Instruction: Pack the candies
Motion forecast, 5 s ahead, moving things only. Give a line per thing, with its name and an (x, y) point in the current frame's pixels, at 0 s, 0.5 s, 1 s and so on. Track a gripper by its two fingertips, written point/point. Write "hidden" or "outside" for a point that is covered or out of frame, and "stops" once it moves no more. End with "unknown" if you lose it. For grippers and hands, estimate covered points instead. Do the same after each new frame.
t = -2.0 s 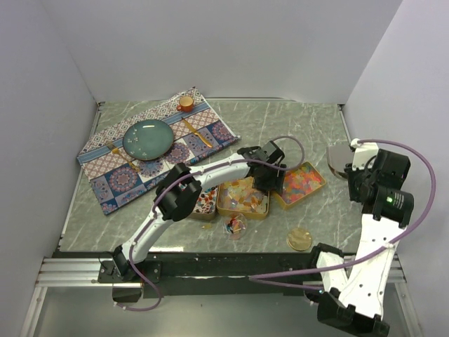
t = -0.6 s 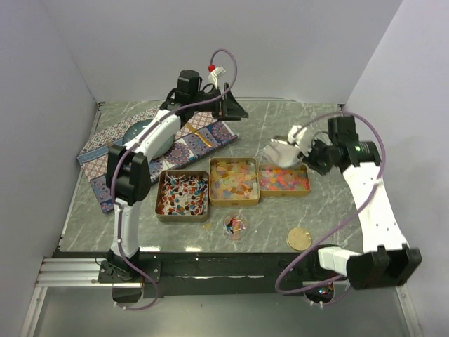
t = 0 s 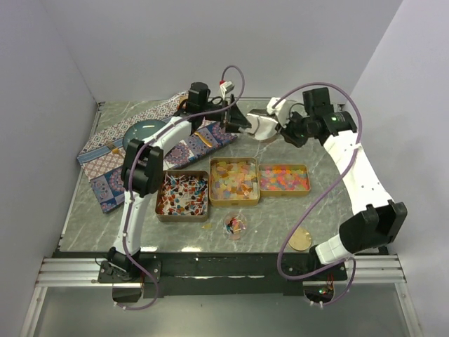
metal scoop: (267, 126) (263, 127) (259, 129) (274, 151) (291, 165) (306, 170) (305, 173) (298, 174) (291, 180) (287, 187) (280, 189)
tin of lollipops: (182, 196) (182, 196) (182, 196) (182, 196) (182, 196) (182, 196) (182, 196) (182, 196) (181, 196) (176, 198) (167, 200)
square tin of pastel candies: (234, 181) (234, 181) (234, 181) (234, 181) (234, 181) (234, 181) (234, 181) (234, 181) (232, 182) (227, 183) (219, 184)
narrow tin of bright candies: (284, 180) (284, 180) (284, 180) (284, 180) (284, 180) (284, 180) (284, 180) (284, 180) (283, 183) (278, 188) (270, 189)
robot's left gripper: (247, 132)/(251, 126) (249, 134)/(249, 134) (248, 140)/(250, 132) (226, 111)/(230, 104) (212, 124)/(217, 118) (212, 126)/(217, 120) (212, 130)/(217, 123) (211, 132)/(216, 125) (208, 143)/(217, 140) (219, 166)/(229, 169) (220, 168)/(230, 170)
robot's right gripper: (285, 140)/(288, 136) (276, 147)/(278, 143) (277, 143)/(279, 139) (298, 151)/(299, 146) (316, 165)/(316, 161) (332, 172)/(333, 168) (333, 174)/(333, 169) (322, 169)/(322, 164) (315, 177)/(314, 173) (306, 188)/(306, 184) (299, 194)/(299, 190)

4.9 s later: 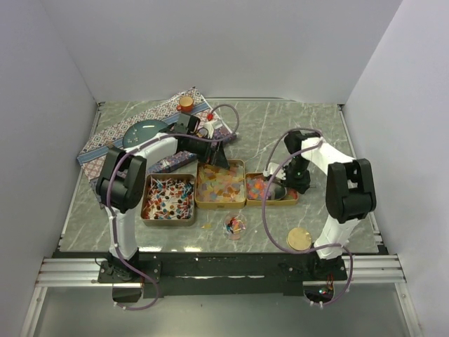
metal scoop: (282, 190) (274, 187) (269, 186) (265, 186) (264, 186) (264, 186) (261, 185) (257, 183) (257, 184) (257, 183) (258, 178)
tin of lollipops: (169, 199) (162, 201) (157, 202) (154, 203) (153, 204) (153, 204) (151, 204) stops
square tin of pastel candies: (220, 184) (213, 183) (209, 181) (207, 180) (206, 180) (206, 180) (204, 179) stops
narrow tin of bright candies: (272, 189) (265, 189) (260, 188) (257, 188) (257, 187) (257, 187) (255, 187) (252, 185) (252, 186) (252, 187) (253, 181)
robot's left gripper: (219, 166)/(230, 168) (221, 167)/(232, 170) (227, 170)/(238, 174) (225, 165)/(236, 169) (226, 164)/(237, 168) (226, 165)/(237, 168) (226, 165)/(237, 168) (226, 166)/(236, 169) (221, 163)/(232, 166) stops
robot's right gripper: (301, 194)/(300, 190) (292, 195)/(292, 191) (287, 190)/(287, 187) (283, 194)/(284, 191) (277, 189)/(278, 182) (275, 193)/(276, 188) (272, 192)/(273, 188) (268, 191)/(269, 188) (268, 190)/(269, 187) (267, 193)/(269, 190) (267, 185)/(269, 182)

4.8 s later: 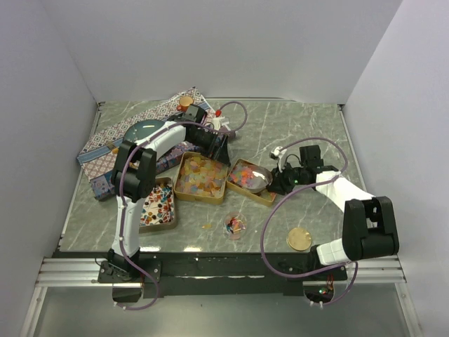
metal scoop: (258, 179) (258, 177) (260, 169) (262, 154) (263, 176) (263, 208) (257, 215) (252, 217) (254, 214) (259, 210) (276, 190)
robot's left gripper: (220, 162)/(230, 165) (222, 165)/(232, 169) (215, 151)/(226, 154) (193, 129)/(207, 134) (186, 131)/(201, 136) (177, 136)/(193, 140) (172, 139)/(188, 142) (172, 141)/(187, 143) (175, 140)/(189, 140) stops
robot's right gripper: (267, 189)/(269, 186) (268, 188)/(270, 185) (269, 182)/(272, 179) (272, 165)/(275, 162) (276, 186)/(279, 181) (281, 213)/(281, 207) (278, 216)/(277, 211) (274, 215)/(273, 210) (277, 211)/(276, 206) (281, 208)/(279, 203) (292, 195)/(293, 190)

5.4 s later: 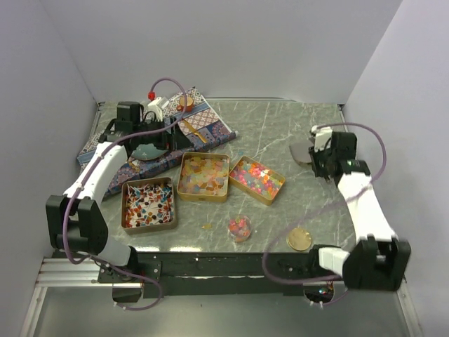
metal scoop: (306, 154) (307, 150) (311, 152) (316, 158) stops
round gold lid: (300, 239) (300, 239) (300, 239) (300, 239) (300, 239) (300, 239) (299, 239) (298, 236) (296, 228) (294, 220) (294, 220)
robot's left gripper: (180, 143)/(193, 145) (184, 157)/(198, 158) (187, 160)/(201, 161) (197, 172)/(210, 173) (199, 172)/(212, 171) stops
robot's right gripper: (313, 168)/(317, 167) (310, 157)/(315, 156) (317, 164)/(321, 163) (314, 176)/(330, 174) (305, 205)/(310, 185) (308, 243)/(302, 223) (307, 242)/(299, 223) (304, 242)/(296, 223) (299, 236)/(290, 218) (292, 214)/(285, 195) (299, 231)/(288, 210)

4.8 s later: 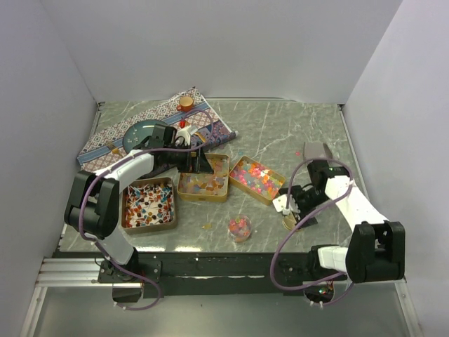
round gold lid: (294, 220) (295, 221) (296, 223) (296, 224) (296, 225) (296, 224) (281, 208) (249, 219) (240, 226) stops
robot's left gripper: (200, 172)/(213, 172) (200, 174)/(214, 173) (201, 173)/(214, 172) (201, 173)/(215, 172) (201, 173)/(215, 172) (202, 173)/(215, 172) (201, 170)/(215, 169) (176, 154)/(190, 153) (172, 158)/(187, 157) stops
robot's right gripper: (296, 225)/(285, 203) (299, 227)/(288, 206) (301, 231)/(289, 210) (301, 233)/(290, 212) (303, 235)/(291, 214) (302, 233)/(291, 214) (289, 209)/(279, 187) (252, 227)/(238, 207) (249, 230)/(236, 212) (249, 233)/(235, 216) (249, 234)/(235, 214)

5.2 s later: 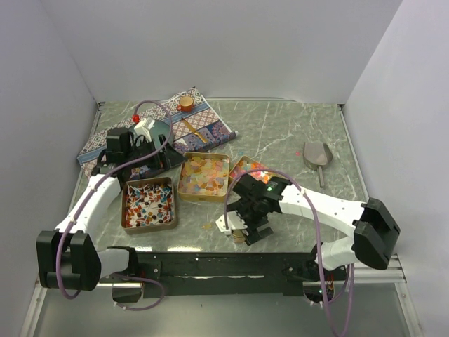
round gold lid: (239, 227) (239, 226) (239, 226) (239, 227) (240, 224) (242, 221) (248, 218) (252, 222) stops
small clear jar: (239, 229) (239, 229) (239, 229) (239, 229) (240, 228) (242, 226) (248, 223) (252, 227) stops
robot's left gripper: (173, 160)/(186, 159) (173, 167)/(186, 166) (175, 187)/(188, 186) (179, 185)/(193, 194) (210, 210)/(216, 231) (222, 224)/(230, 244) (242, 216)/(250, 237) (248, 218)/(256, 240) (250, 218)/(257, 239) stops
robot's right gripper: (256, 236)/(243, 215) (263, 228)/(255, 206) (236, 224)/(236, 224) (237, 230)/(237, 230) (257, 147)/(275, 126) (284, 134)/(308, 121) (279, 161)/(297, 144) (271, 219)/(266, 195) (265, 231)/(252, 210) (266, 234)/(254, 212) (273, 234)/(265, 210)

